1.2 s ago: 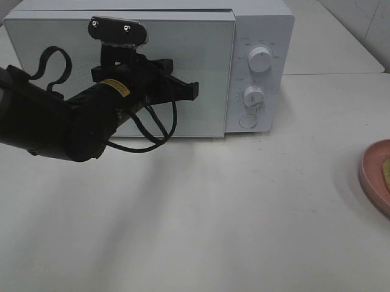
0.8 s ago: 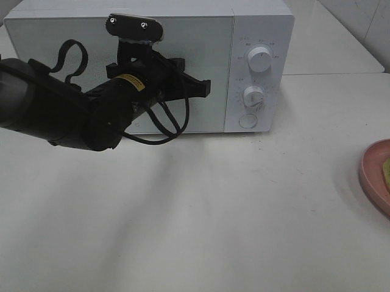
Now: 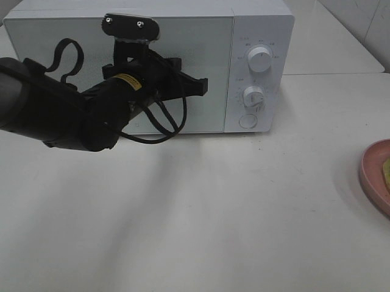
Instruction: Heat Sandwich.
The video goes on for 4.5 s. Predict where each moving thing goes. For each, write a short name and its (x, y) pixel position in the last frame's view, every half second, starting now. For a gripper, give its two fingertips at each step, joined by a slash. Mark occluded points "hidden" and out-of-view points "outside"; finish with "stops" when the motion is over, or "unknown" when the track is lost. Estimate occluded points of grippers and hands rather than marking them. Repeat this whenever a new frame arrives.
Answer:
black robot gripper: (206, 89)/(206, 80) (201, 112)/(202, 102) (186, 142)/(188, 132) (123, 165)/(126, 156) (57, 162)/(60, 153) outside outside outside outside outside

